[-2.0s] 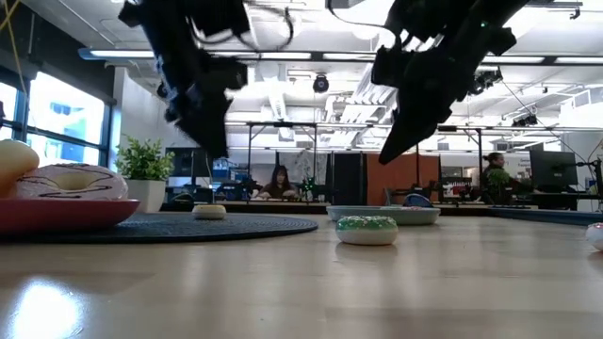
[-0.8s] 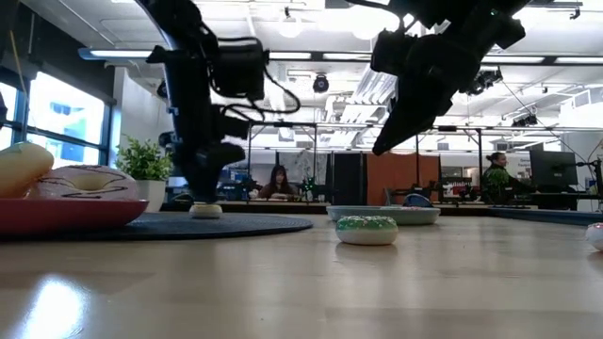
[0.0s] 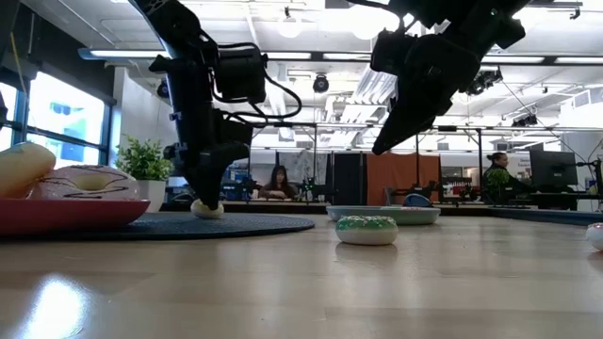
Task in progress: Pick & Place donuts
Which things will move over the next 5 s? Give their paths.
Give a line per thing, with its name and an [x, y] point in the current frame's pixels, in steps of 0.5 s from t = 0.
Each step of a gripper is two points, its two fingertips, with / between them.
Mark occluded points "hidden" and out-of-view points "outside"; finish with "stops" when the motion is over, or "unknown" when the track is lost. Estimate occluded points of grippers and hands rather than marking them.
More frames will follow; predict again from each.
small yellow donut: [207, 209] [263, 181] [307, 184] [344, 207] [351, 213] [351, 213] [351, 213] [351, 213] hidden hidden hidden
small green sprinkled donut: [367, 230] [367, 230] [367, 230] [367, 230] [367, 230] [367, 230] [367, 230] [367, 231] [384, 173] [383, 201] [384, 204]
robot's left gripper: [210, 204]/[212, 205] [244, 187]/[244, 187] [335, 172]/[335, 172] [343, 203]/[346, 202] [346, 184]/[356, 180] [352, 177]/[361, 172] [340, 162]/[348, 157] [326, 133]/[335, 129] [315, 115]/[325, 113] [314, 106]/[324, 103] [314, 106]/[324, 103]
robot's right gripper: [377, 148]/[375, 152] [378, 144]/[375, 149] [416, 129]/[414, 133] [420, 128]/[416, 134] [407, 124]/[396, 133] [370, 203]/[358, 203] [389, 212]/[374, 213] [379, 247]/[369, 243] [385, 173]/[384, 173] [382, 199]/[382, 199] [383, 208]/[384, 207]

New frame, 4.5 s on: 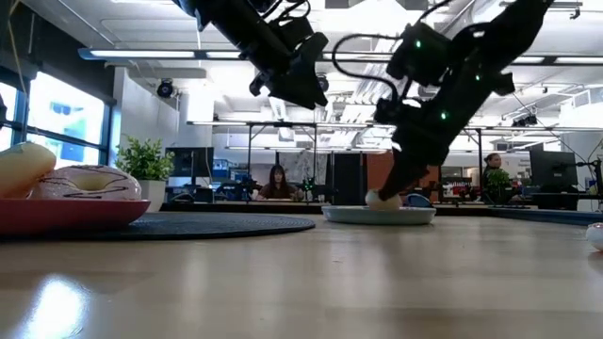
small pink sprinkled donut: [599, 236] [599, 236] [599, 236] [599, 236] [599, 236] [598, 236] [449, 177] [364, 169] [347, 193] [354, 202] [356, 178]
robot's right gripper: [382, 199]/[382, 199] [383, 208]/[384, 207] [381, 196]/[380, 194] [564, 135]/[526, 152] outside/[579, 213] outside/[600, 247] [434, 173]/[431, 171] [361, 165]/[361, 165] [347, 194]/[347, 194] [354, 206]/[357, 201] [356, 183]/[360, 181]

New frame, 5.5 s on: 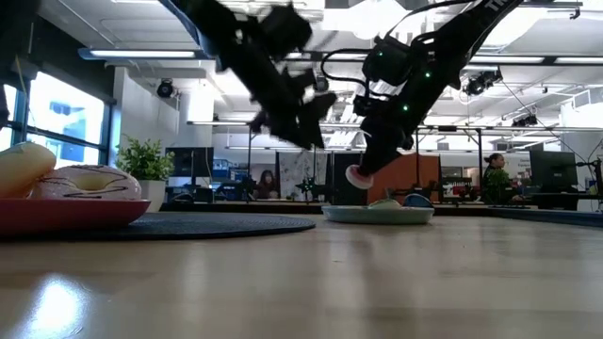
small pink sprinkled donut: [359, 177] [367, 183] [358, 189] [355, 198] [353, 204] [353, 204] [350, 204] hidden hidden hidden hidden
robot's left gripper: [311, 143]/[322, 142] [332, 165]/[344, 161] [341, 165]/[351, 161] [331, 185]/[342, 183] [333, 147]/[343, 143] [297, 78]/[305, 73] [291, 84]/[299, 79] [290, 84]/[298, 79] [289, 84]/[298, 80] [210, 55]/[218, 50] [177, 24]/[176, 15]
robot's right gripper: [359, 179]/[363, 178] [366, 184]/[370, 183] [357, 178]/[357, 178] [362, 179]/[363, 177] [364, 181]/[362, 184] [348, 185]/[348, 185] [358, 206]/[358, 206] [356, 200]/[356, 200] [347, 181]/[347, 181] [428, 58]/[428, 58] [481, 31]/[481, 31]

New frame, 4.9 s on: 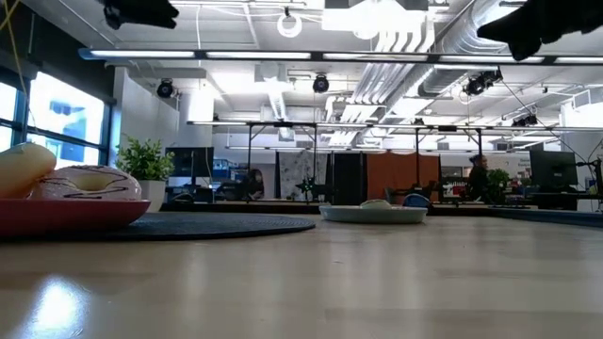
robot's left gripper: [179, 25]/[181, 16] [172, 44]/[167, 35] [158, 55]/[152, 45] [157, 59]/[148, 49] [156, 74]/[146, 65] [155, 81]/[146, 71] stops
robot's right gripper: [474, 34]/[474, 34] [485, 28]/[485, 28] [481, 19]/[481, 19] [473, 42]/[473, 42] [462, 65]/[462, 65] stops

